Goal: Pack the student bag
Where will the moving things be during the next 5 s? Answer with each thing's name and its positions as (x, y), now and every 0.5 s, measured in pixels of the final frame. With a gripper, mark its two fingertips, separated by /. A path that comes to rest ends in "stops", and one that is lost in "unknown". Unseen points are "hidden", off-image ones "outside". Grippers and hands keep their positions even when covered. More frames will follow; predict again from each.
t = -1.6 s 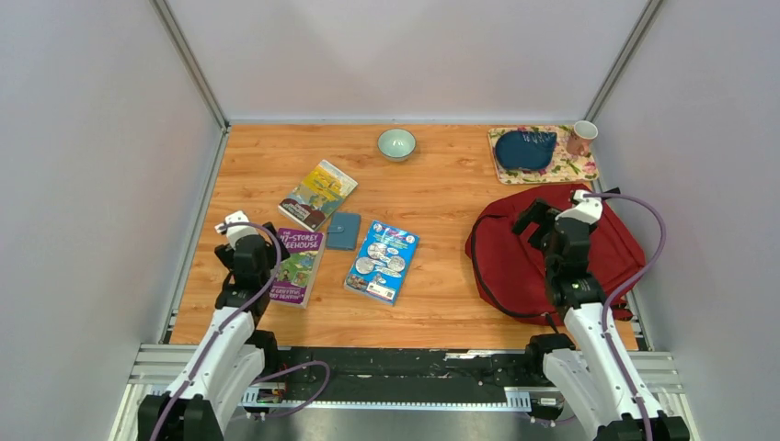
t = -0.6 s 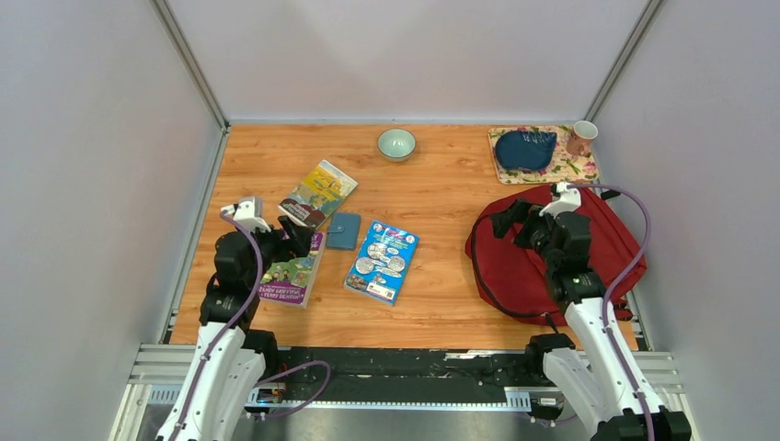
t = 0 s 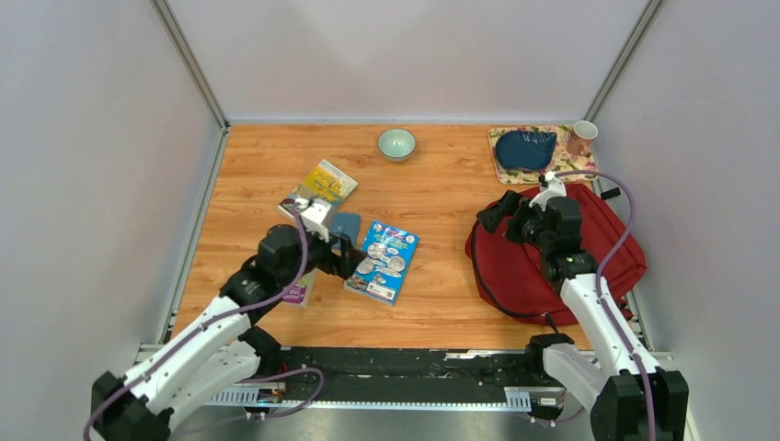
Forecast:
red backpack: (552, 252) (552, 252) (552, 252) (552, 252) (552, 252) (552, 252) (552, 252) (552, 252) (551, 252) (543, 252) (473, 242)
blue book: (381, 262) (381, 262) (381, 262) (383, 261) (385, 261) (368, 255) (323, 244) stops
purple book: (292, 267) (292, 267) (292, 267) (292, 267) (292, 267) (287, 268) (266, 270) stops
yellow book: (318, 195) (318, 195) (318, 195) (318, 195) (318, 195) (315, 193) (301, 184) stops
small teal wallet: (344, 230) (344, 230) (344, 230) (343, 230) (342, 230) (333, 230) (297, 228) stops
robot's left gripper: (340, 239)/(366, 253) (404, 244)/(426, 264) (409, 236)/(432, 250) (392, 232)/(415, 243) (423, 256)/(445, 270) (402, 247)/(426, 258) (356, 236)/(383, 243) (393, 256)/(416, 268) (455, 256)/(474, 262) (477, 257)/(482, 258) (399, 241)/(399, 241)
robot's right gripper: (479, 213)/(506, 220) (514, 211)/(544, 228) (523, 216)/(553, 235) (522, 218)/(553, 238) (528, 219)/(558, 239) (529, 219)/(559, 240) (532, 219)/(561, 240) (563, 236)/(586, 267) (564, 234)/(588, 264) (556, 233)/(582, 261) (535, 228)/(559, 252)

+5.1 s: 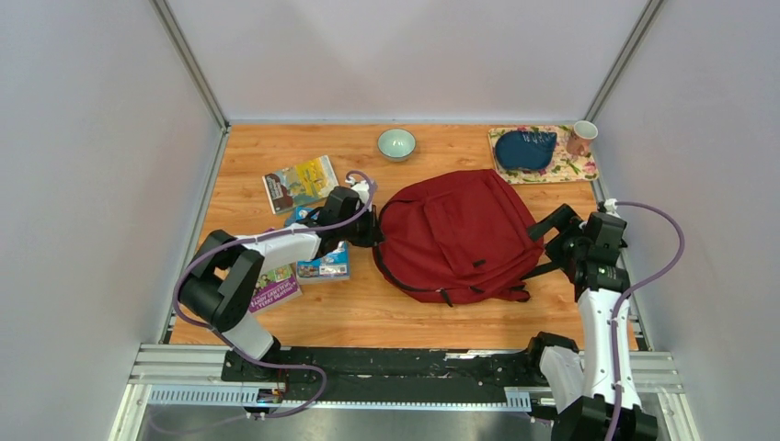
red backpack: (457, 236) (454, 236) (453, 236) (447, 233) (443, 233) stops
robot's left gripper: (385, 239)/(385, 239) (361, 244)/(382, 249) (364, 246)/(385, 252) (395, 276)/(415, 286) (416, 275)/(439, 286) (416, 274)/(439, 288) (404, 281)/(425, 294) (412, 291)/(427, 300) (412, 293)/(419, 297) (406, 288)/(406, 288) (392, 289)/(392, 289)
robot's right gripper: (528, 228)/(552, 251) (497, 267)/(515, 288) (488, 265)/(504, 288) (481, 275)/(482, 276) (477, 277)/(477, 277) (472, 281)/(472, 281) stops

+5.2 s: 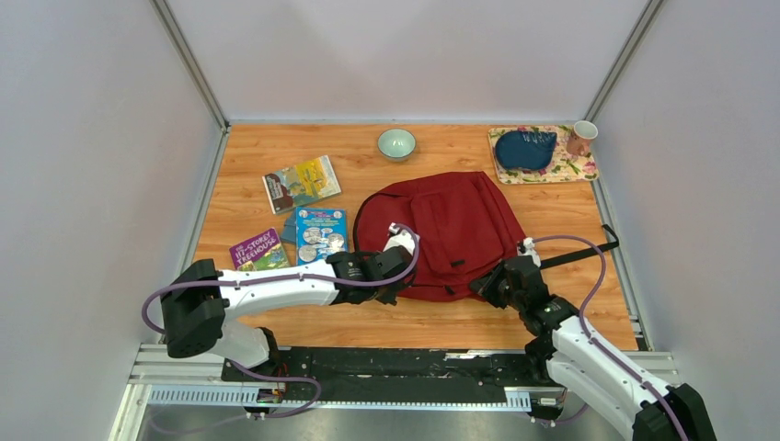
robot's left gripper: (391, 288)/(391, 288) (356, 283)/(356, 283) (364, 291)/(364, 291) (350, 285)/(375, 298) (361, 288)/(383, 298) (375, 281)/(385, 287) (380, 283)/(380, 283) (389, 287)/(389, 287) (399, 297)/(399, 297) (401, 299)/(401, 299) (384, 296)/(384, 296)
robot's right gripper: (471, 284)/(471, 284) (481, 280)/(481, 280) (480, 264)/(503, 277) (464, 280)/(487, 293) (452, 278)/(474, 290) (452, 277)/(472, 288) (450, 278)/(467, 288) (423, 290)/(443, 306) (430, 289)/(432, 291) (450, 285)/(450, 285) (458, 281)/(458, 281)

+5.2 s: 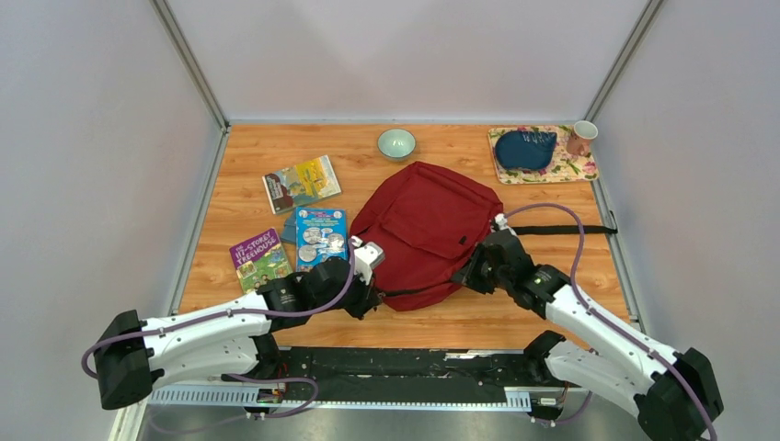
red backpack: (423, 235) (414, 233) (418, 234) (423, 236) (426, 236) (436, 229) (435, 234) stops
robot's left gripper: (380, 299)/(380, 299) (394, 312)/(394, 312) (405, 311)/(405, 311) (422, 308)/(422, 308) (430, 309)/(430, 309) (390, 291)/(390, 291) (409, 298)/(409, 298) (431, 300)/(431, 300) (436, 298)/(436, 298) (413, 290)/(413, 290) (385, 276)/(385, 276)
robot's right gripper: (454, 277)/(454, 277) (453, 264)/(453, 264) (467, 248)/(499, 258) (450, 280)/(471, 300) (452, 286)/(452, 286) (478, 271)/(478, 271) (482, 257)/(508, 273) (463, 277)/(475, 306) (447, 278)/(456, 301) (448, 288)/(448, 288) (451, 299)/(451, 299)

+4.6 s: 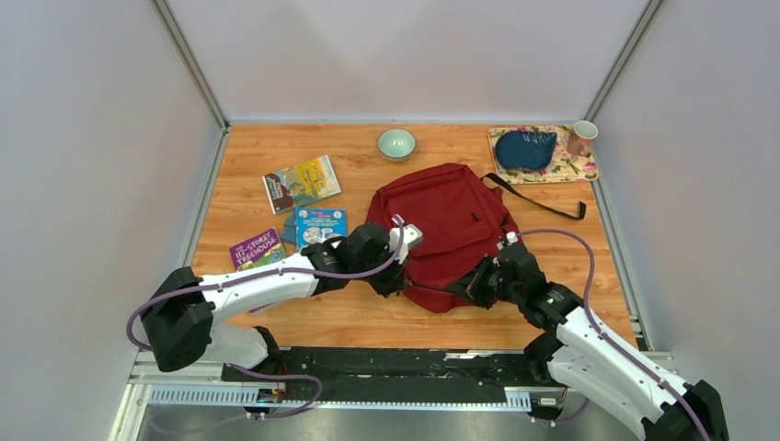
blue book: (323, 244) (323, 244) (323, 244) (323, 244) (323, 244) (323, 244) (323, 244) (324, 243) (327, 240) (333, 228) (341, 210)
robot's left gripper: (404, 285)/(404, 285) (384, 274)/(384, 274) (378, 253)/(378, 253) (352, 237)/(374, 247) (303, 236)/(330, 239) (298, 248)/(322, 245) (295, 257)/(319, 252) (302, 263)/(321, 258) (314, 251)/(325, 248) (319, 251)/(319, 251) (328, 226)/(328, 226)
robot's right gripper: (448, 289)/(448, 289) (451, 299)/(451, 299) (439, 296)/(439, 296) (425, 276)/(449, 286) (433, 263)/(460, 268) (363, 250)/(390, 251) (336, 253)/(362, 253) (333, 256)/(357, 258) (334, 254)/(353, 257) (334, 256)/(357, 259) (356, 241)/(379, 246)

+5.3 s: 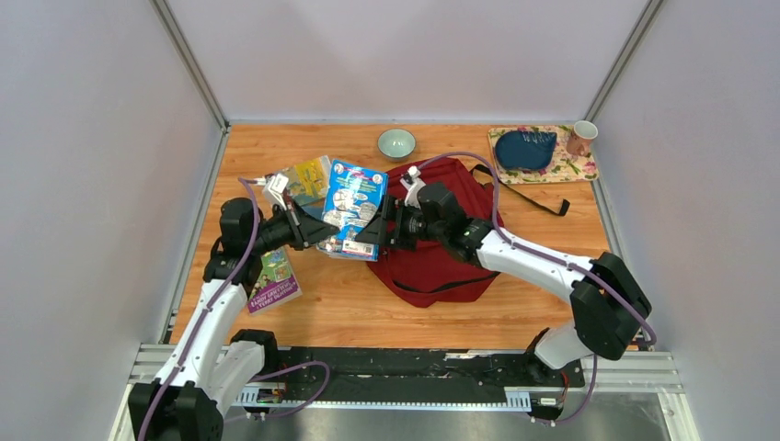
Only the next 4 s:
blue book: (352, 211) (361, 208) (369, 229) (370, 240) (373, 232) (385, 224) (390, 217) (421, 210) (497, 212)
robot's left gripper: (338, 229)/(338, 229) (344, 227)/(347, 228) (350, 220)/(358, 225) (362, 215)/(362, 222) (363, 216)/(364, 218) (370, 212)/(372, 212) (379, 211)/(381, 211) (384, 207)/(387, 207) (405, 230)/(421, 240)
robot's right gripper: (358, 237)/(379, 241) (368, 225)/(371, 225) (379, 245)/(381, 244) (382, 256)/(382, 255) (400, 232)/(414, 228) (416, 253)/(431, 258) (410, 237)/(419, 245) (419, 238)/(421, 240) (512, 239)/(517, 242)

